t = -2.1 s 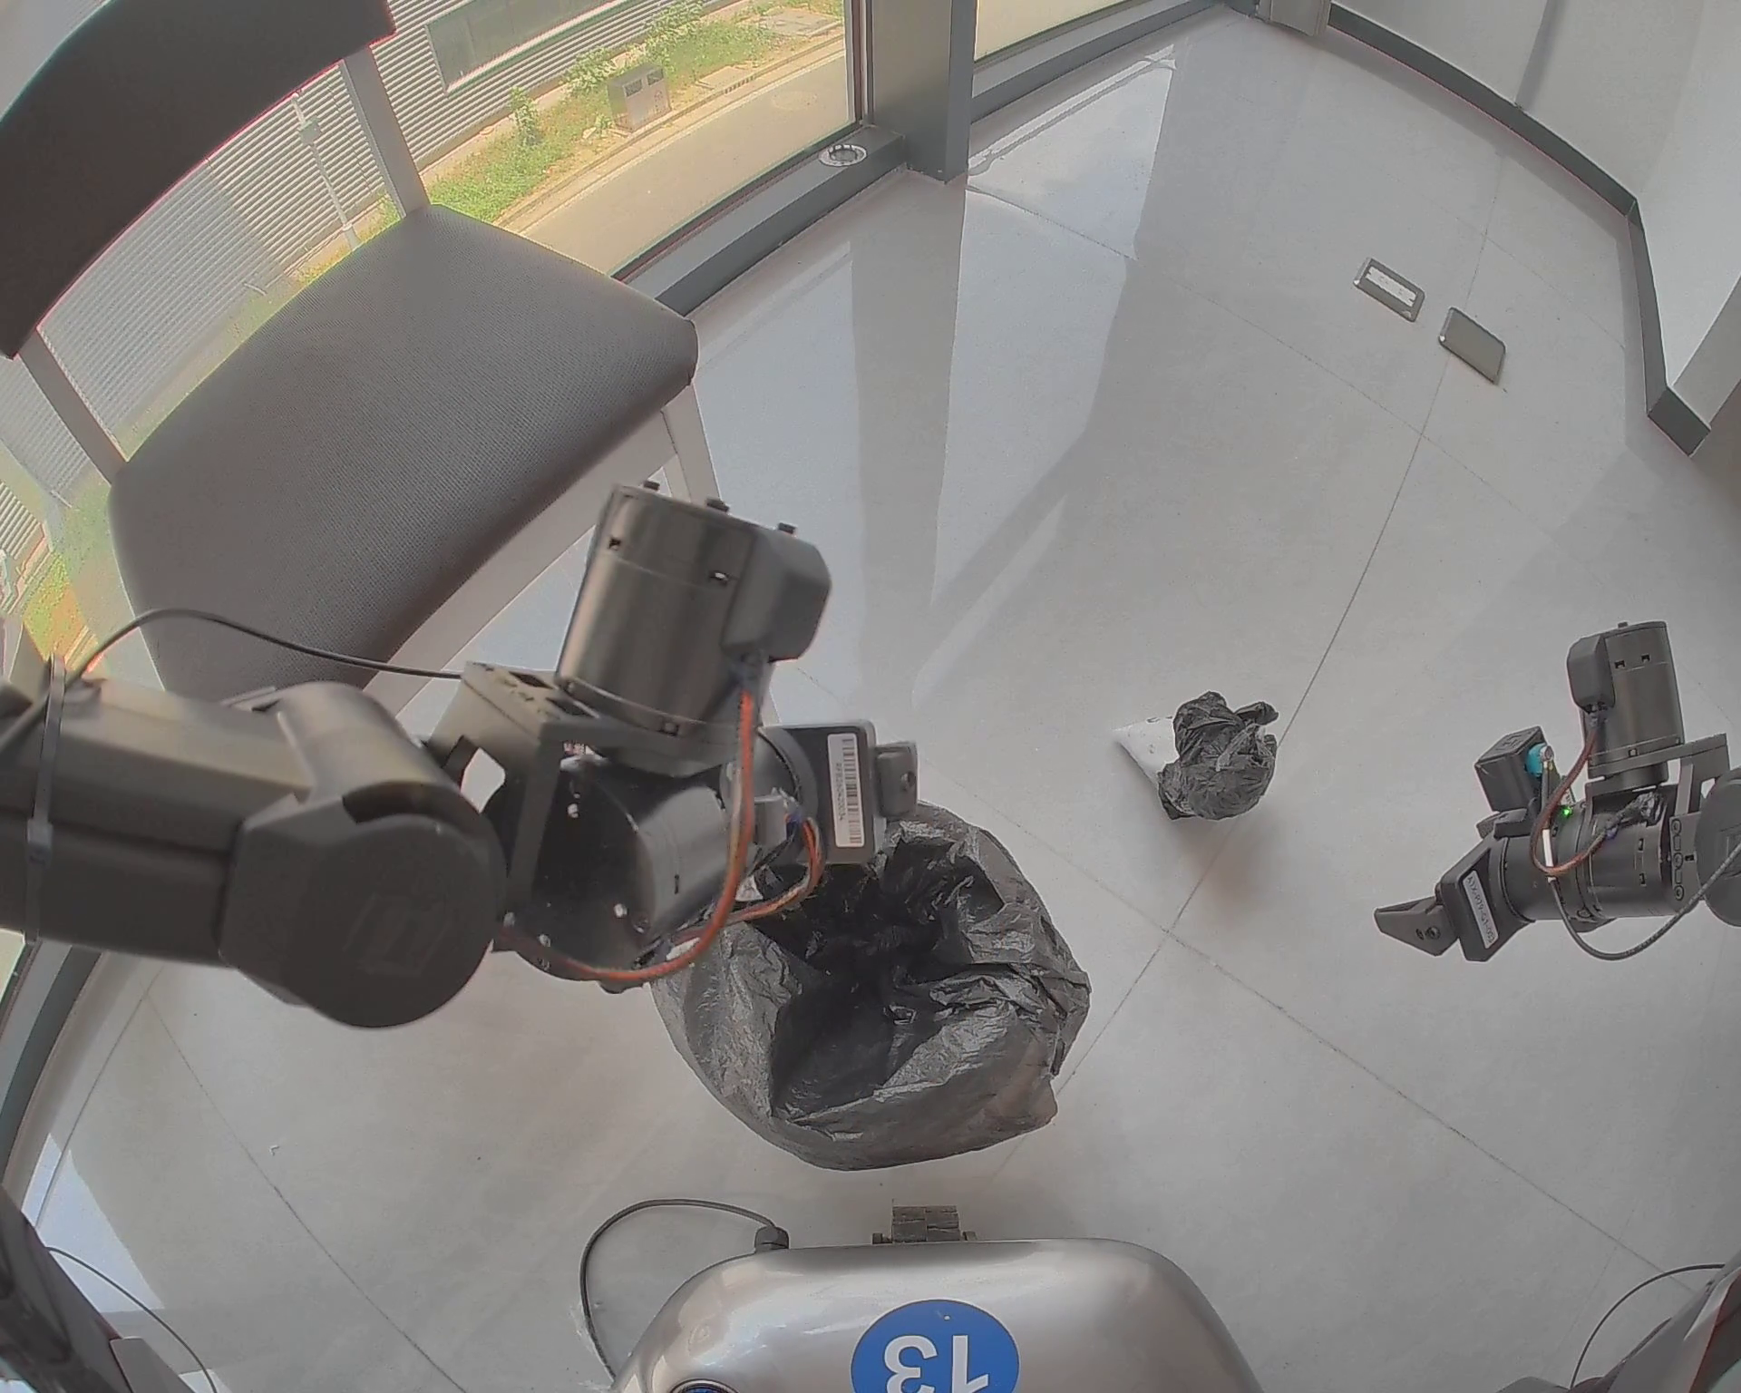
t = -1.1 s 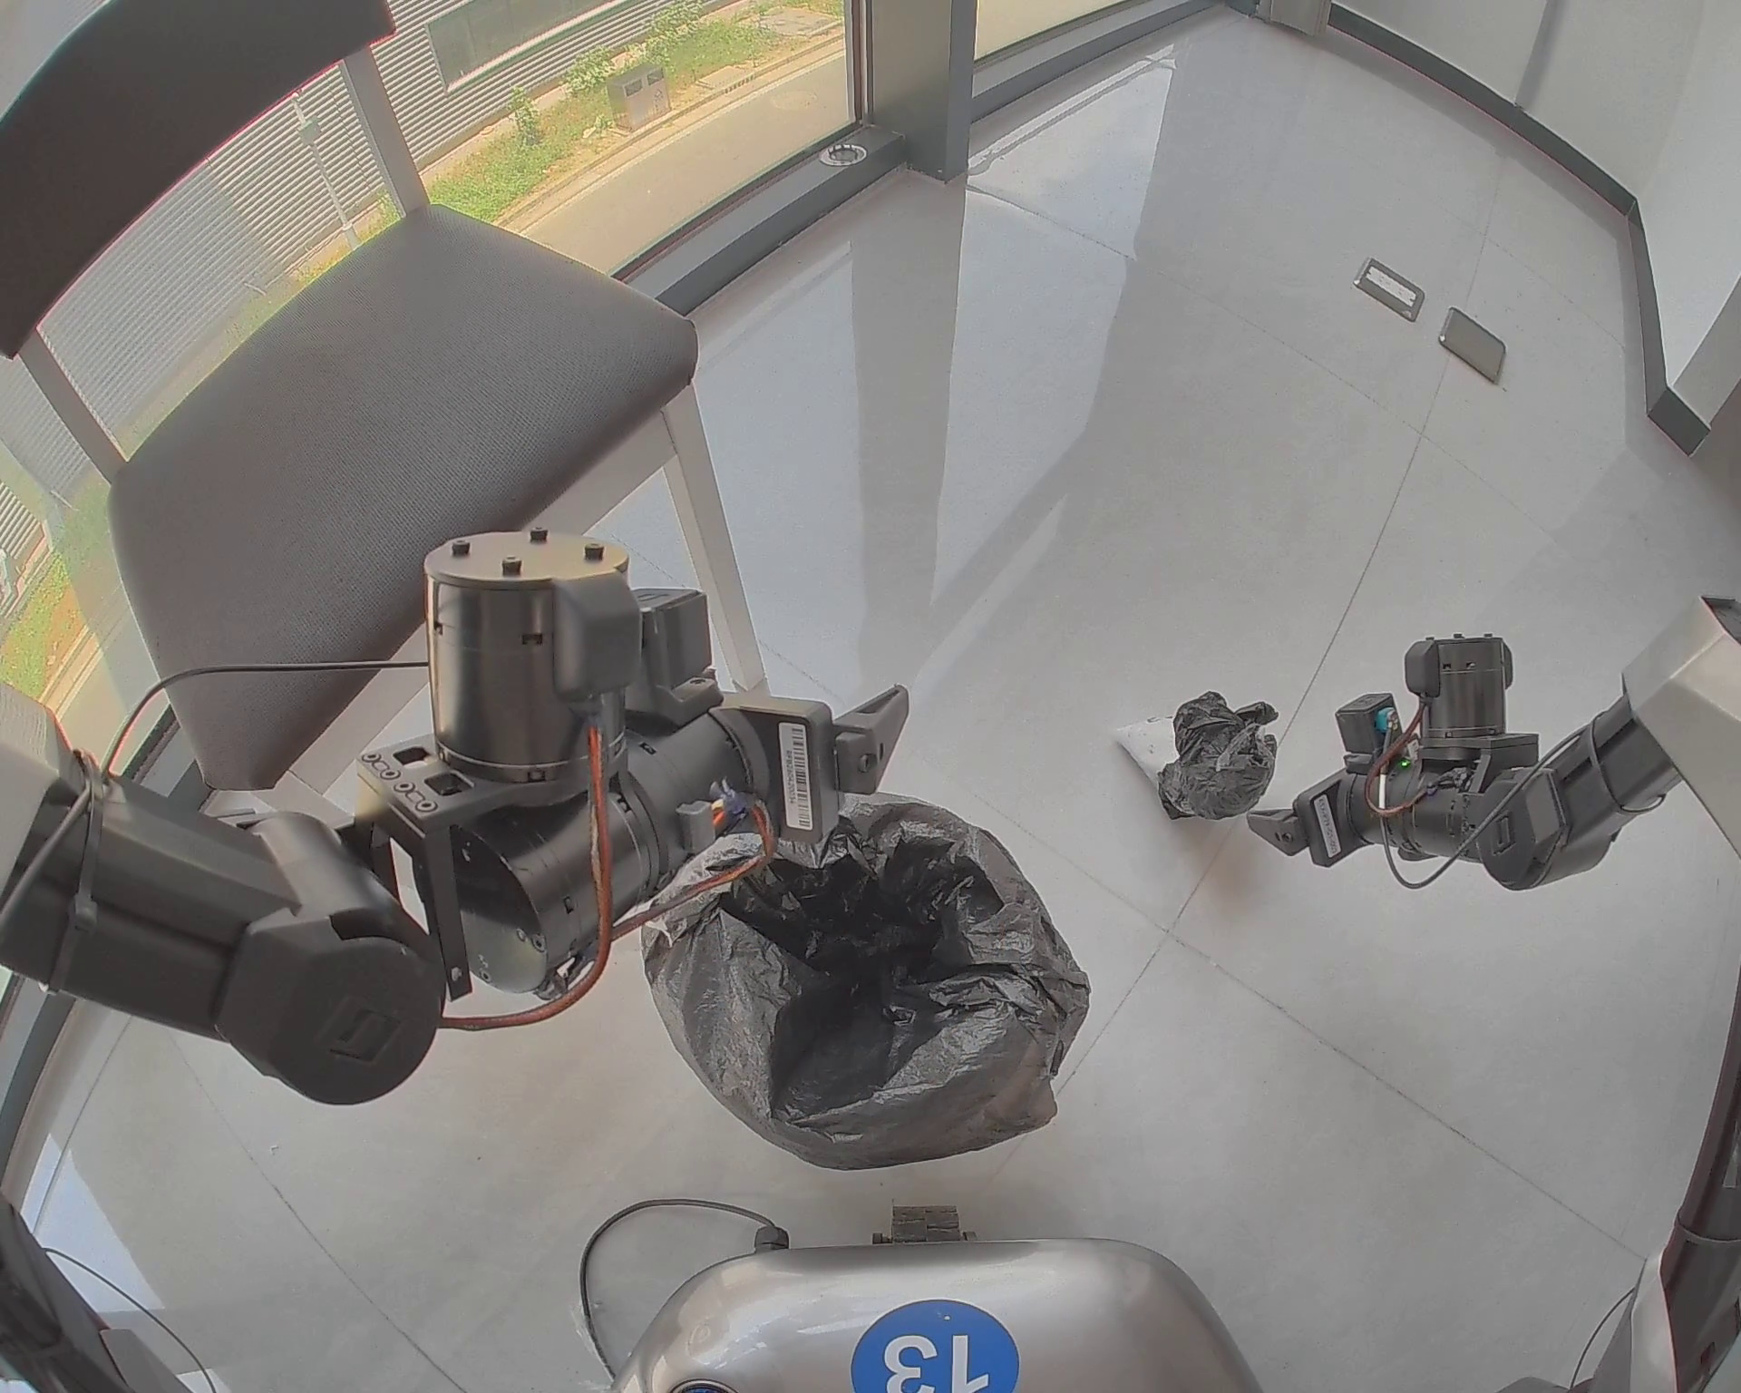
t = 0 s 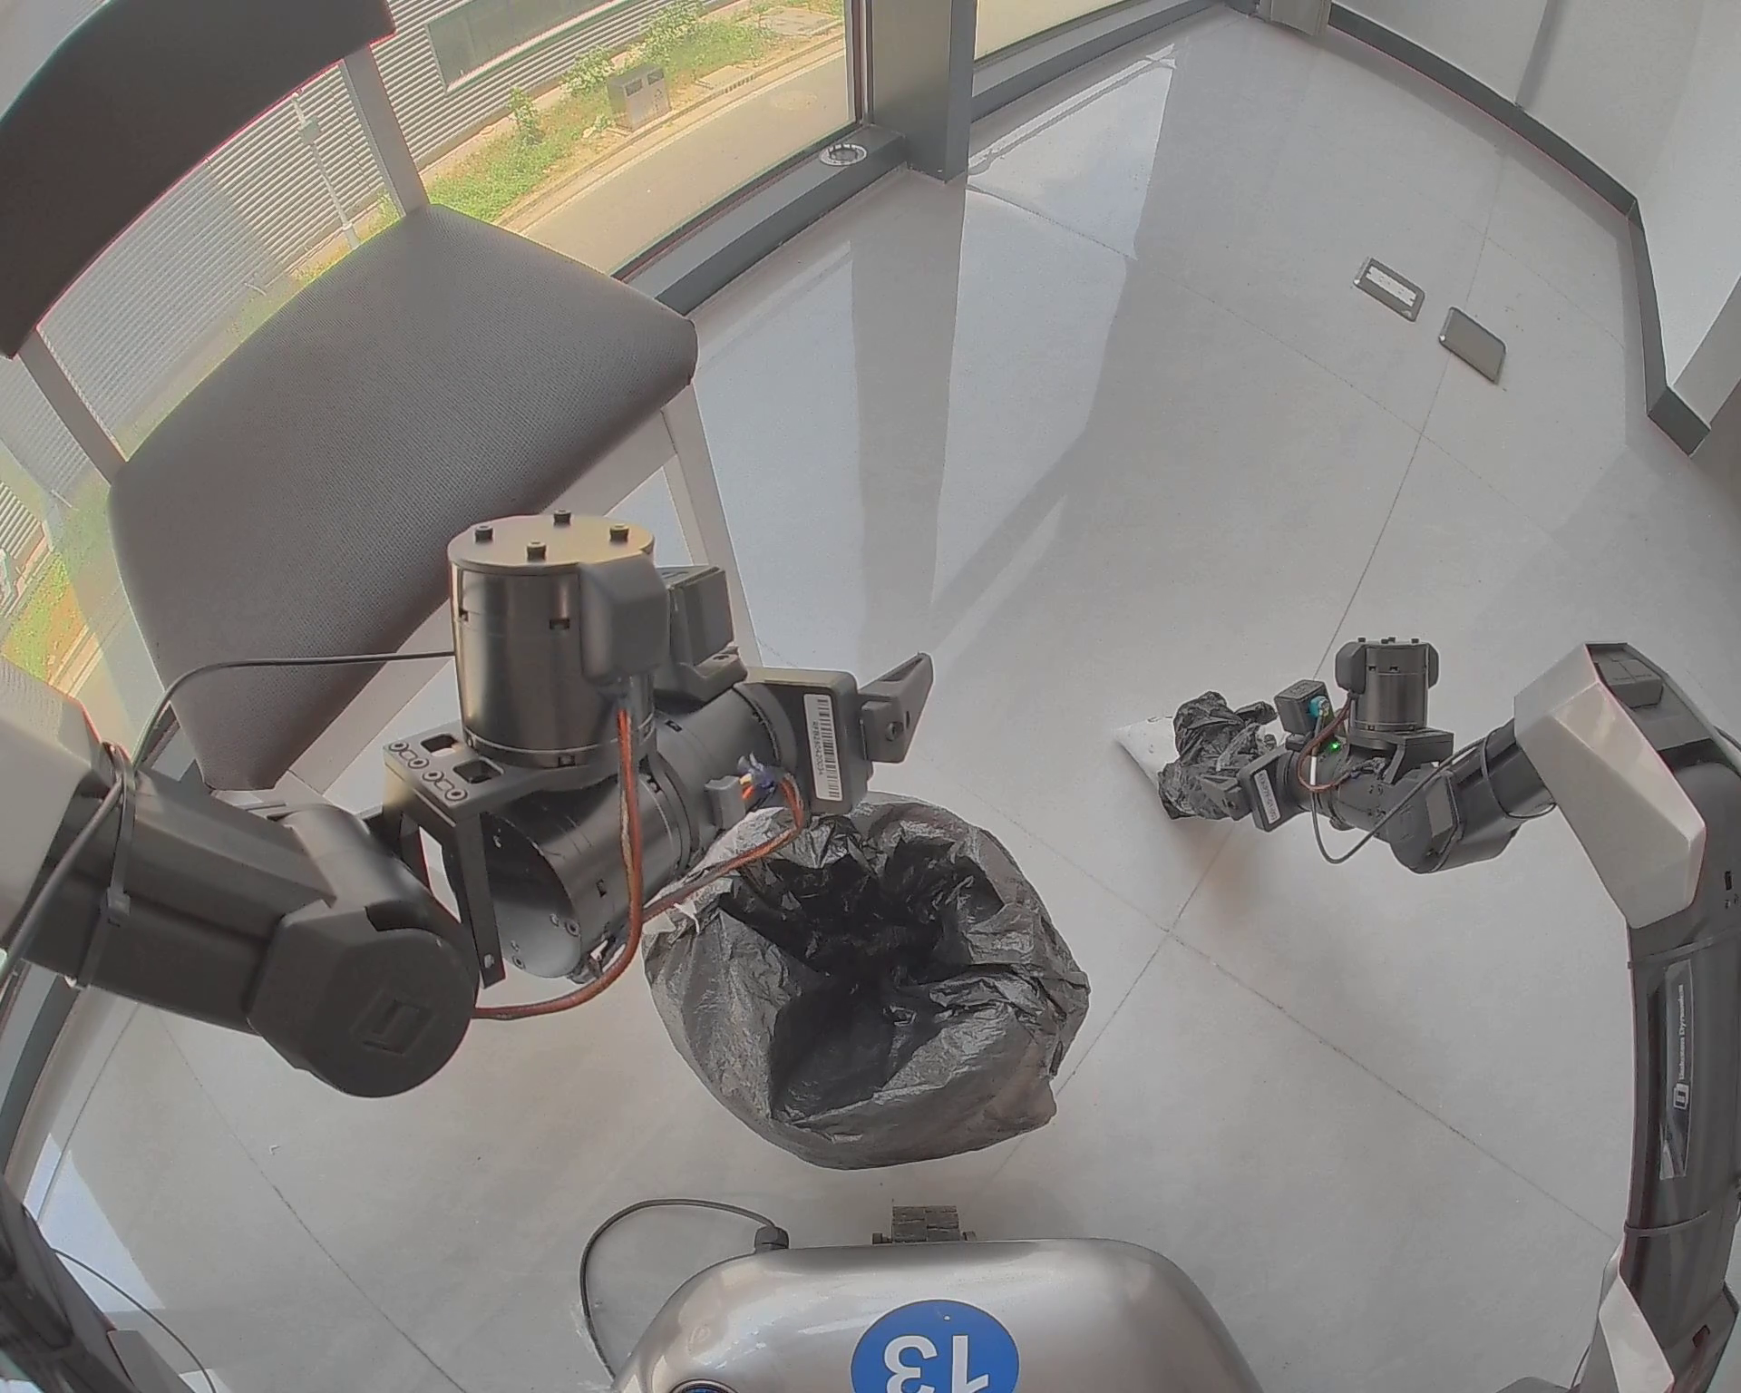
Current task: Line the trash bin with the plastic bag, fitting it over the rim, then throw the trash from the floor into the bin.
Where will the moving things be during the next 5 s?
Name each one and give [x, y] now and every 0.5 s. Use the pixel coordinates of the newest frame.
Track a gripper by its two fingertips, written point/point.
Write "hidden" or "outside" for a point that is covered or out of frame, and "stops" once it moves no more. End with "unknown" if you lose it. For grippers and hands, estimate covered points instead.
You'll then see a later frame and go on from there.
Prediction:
crumpled black and white plastic trash: [1202, 754] [1196, 756] [1165, 737] [1129, 713] [1094, 688] [1008, 798] [923, 909] [889, 930] [875, 942] [873, 951] [871, 959]
robot's left gripper: [744, 664]/[924, 678] [770, 670]/[954, 687] [784, 708]/[965, 726] [672, 754]/[836, 795] [562, 747]/[721, 788] [527, 732]/[686, 768] [522, 716]/[683, 750] stops
robot's right gripper: [1206, 782]/[1292, 733] [1224, 771]/[1231, 767] [1225, 767]/[1229, 764] [1265, 652]/[1271, 649] [1142, 694]/[1148, 691] [974, 851]/[980, 846] [963, 935]/[969, 929] [934, 910]/[944, 898] [883, 961]/[981, 844] [946, 963]/[1047, 856] [832, 1015]/[940, 915]

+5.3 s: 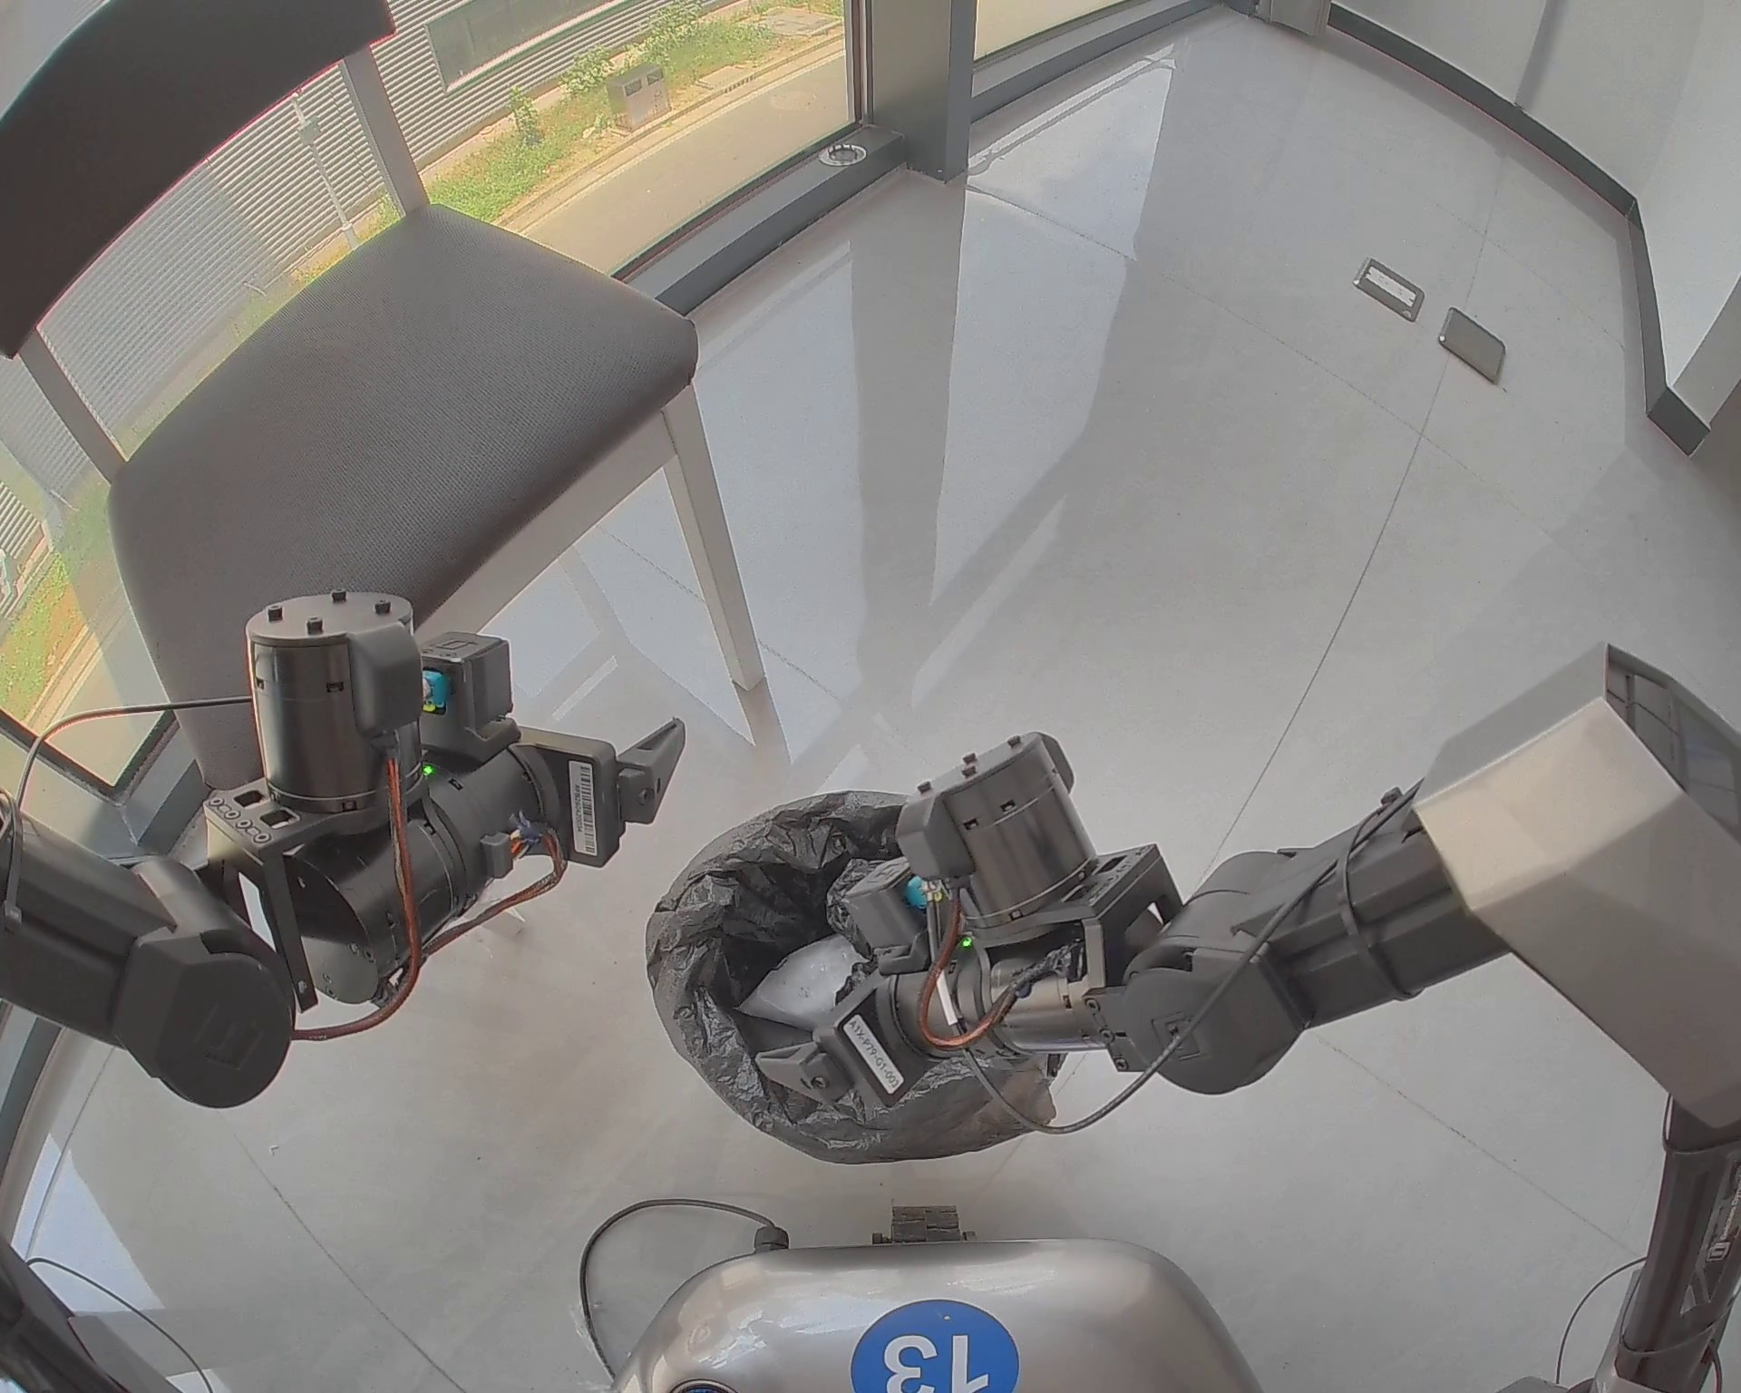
crumpled black and white plastic trash: [870, 963] [876, 955] [876, 955] [876, 955] [876, 955] [876, 955] [876, 955] [863, 939] [790, 861] [708, 801] [702, 794]
robot's left gripper: [517, 708]/[678, 740] [494, 725]/[655, 756] [331, 797]/[490, 834] [31, 966]/[166, 1043] outside/[34, 1253] outside/[79, 1355] outside/[49, 1185] [64, 1166]/[188, 1224] [101, 1178]/[232, 1258] stops
robot's right gripper: [768, 1061]/[881, 963] [872, 914]/[1016, 830] [1404, 800]/[1525, 744] [1675, 900]/outside outside [1719, 1190]/outside [1684, 1169]/outside [1655, 1160]/outside [1640, 1170]/[1731, 1103] stops

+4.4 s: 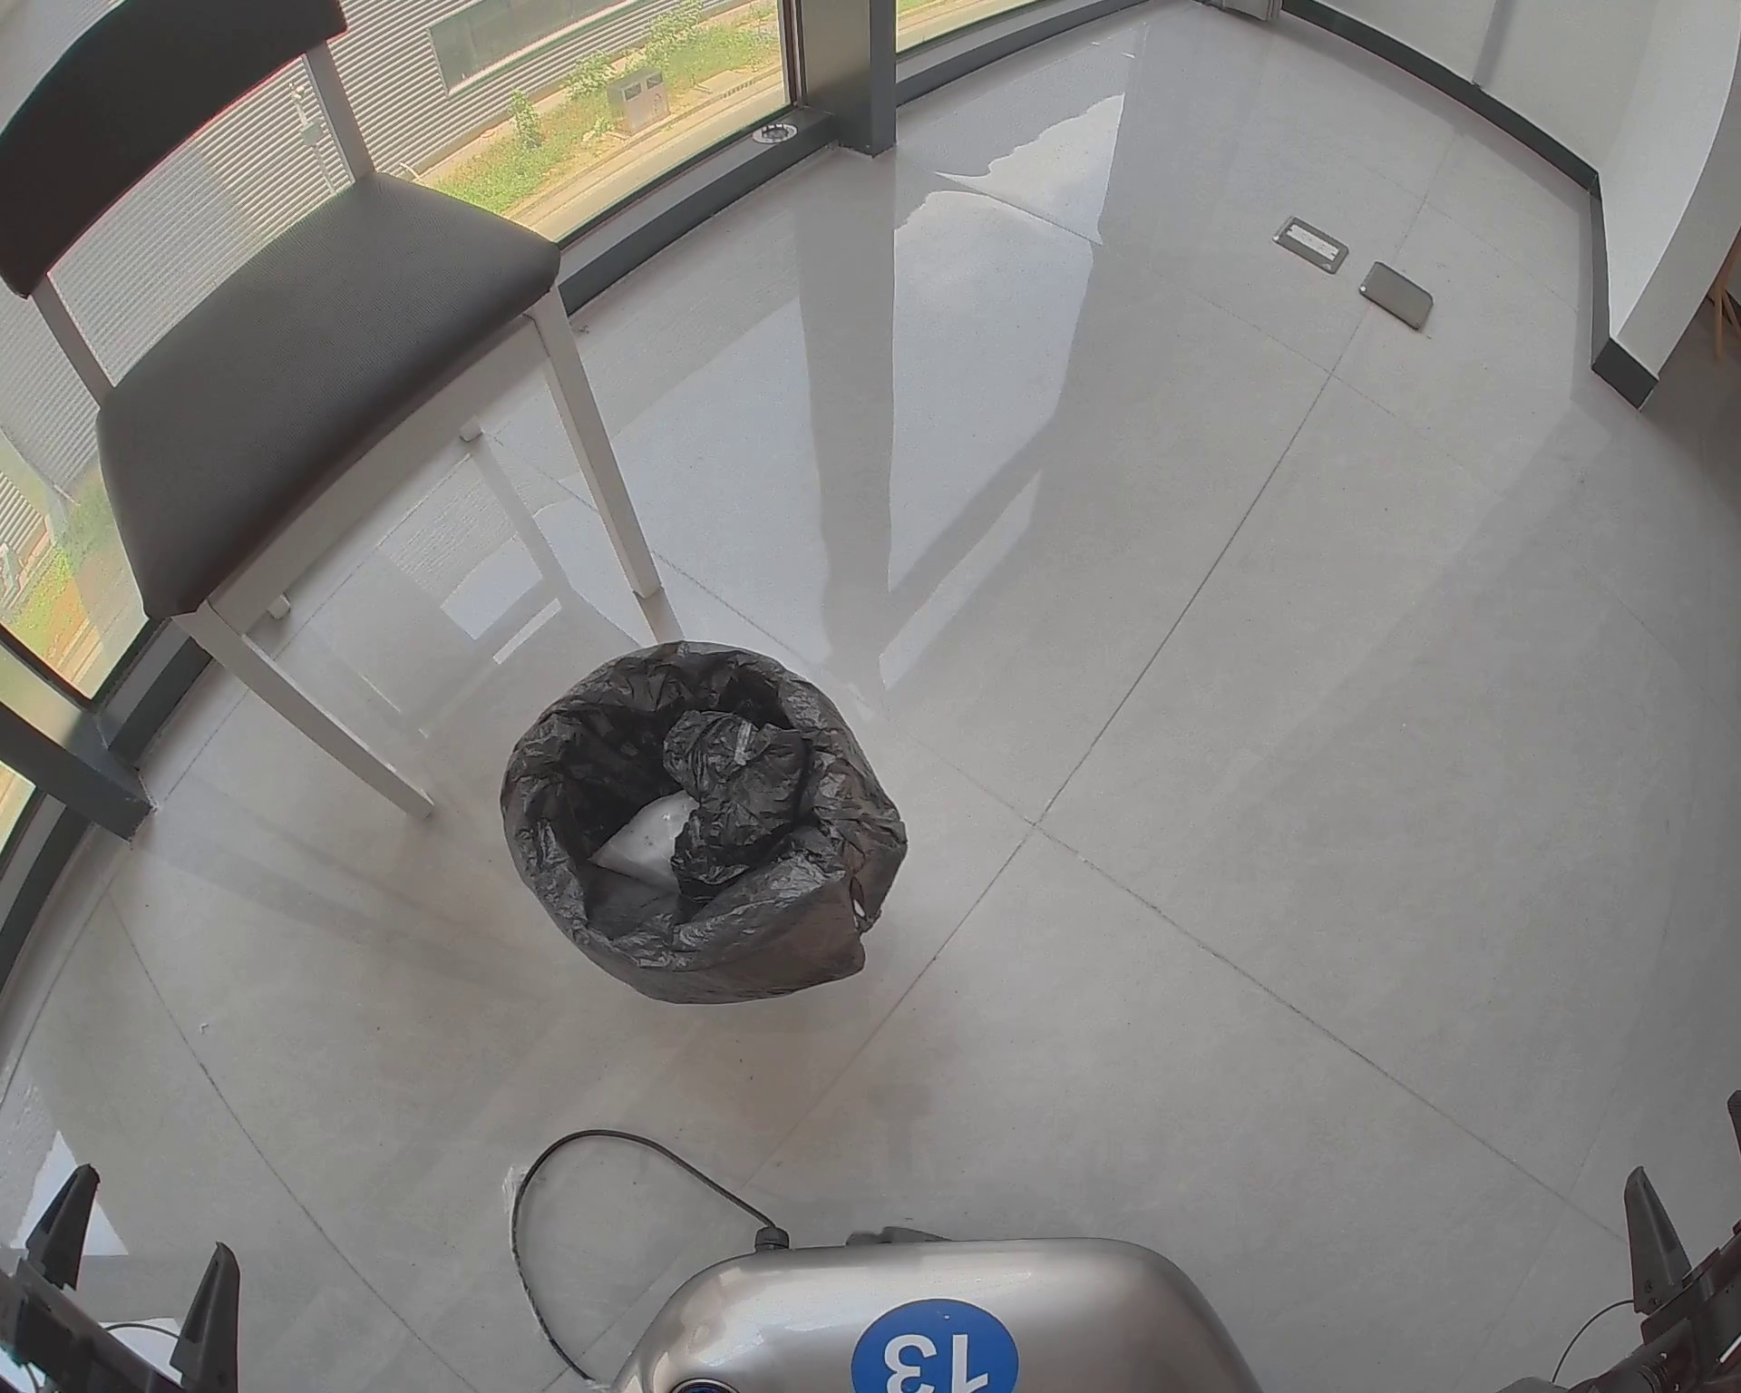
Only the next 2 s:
crumpled black and white plastic trash: [710, 803] [702, 794] [704, 792] [757, 794] [837, 805]

